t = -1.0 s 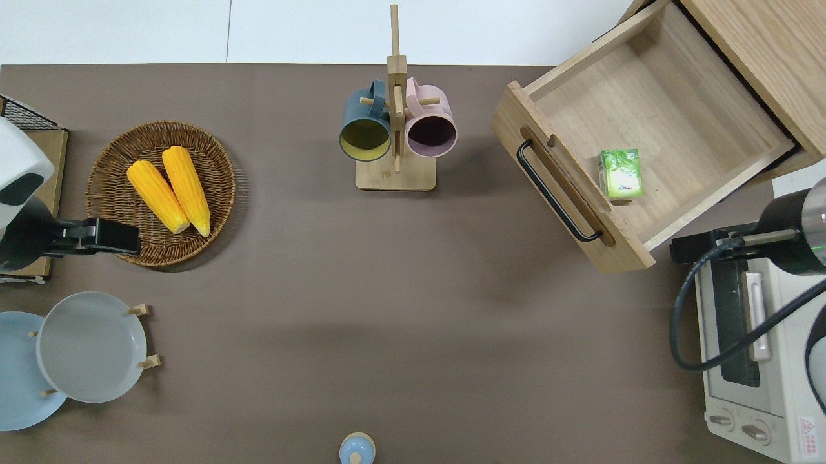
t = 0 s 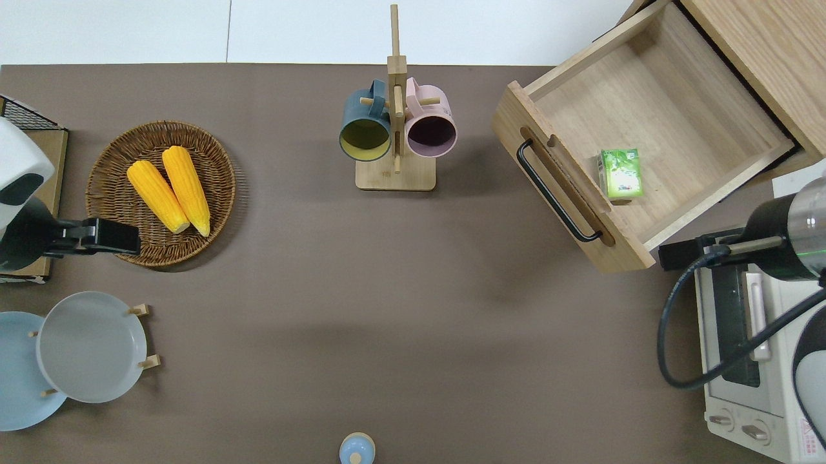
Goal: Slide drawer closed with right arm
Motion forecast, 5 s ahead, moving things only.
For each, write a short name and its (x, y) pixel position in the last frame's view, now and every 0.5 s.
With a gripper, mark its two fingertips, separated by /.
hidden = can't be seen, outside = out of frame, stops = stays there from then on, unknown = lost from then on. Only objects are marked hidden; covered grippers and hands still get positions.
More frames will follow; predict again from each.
robot's right gripper: (737, 248)/(666, 259) (736, 244)/(664, 257) (719, 249)/(664, 254) (662, 258)/(661, 258) (613, 275)/(613, 275) (570, 280)/(570, 280) (539, 269)/(539, 269) (511, 263)/(511, 262) (508, 250)/(507, 250) (527, 235)/(526, 235) (533, 218)/(532, 217)

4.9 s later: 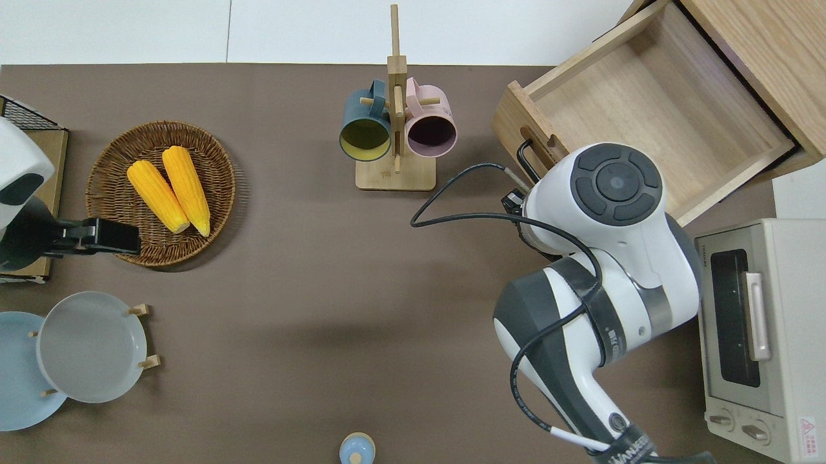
wooden drawer with black handle: (645, 137) (668, 121) (694, 104) (733, 79) (767, 57) (781, 48) stops
robot's right gripper: (531, 221)/(531, 220) (545, 201)/(545, 201) (574, 179)/(574, 179) (610, 163)/(610, 162) (650, 144)/(650, 143) (668, 138)/(668, 138) (667, 130)/(667, 129) (646, 136)/(644, 134) (665, 170)/(623, 157) (704, 197)/(635, 190) (719, 222)/(646, 215)

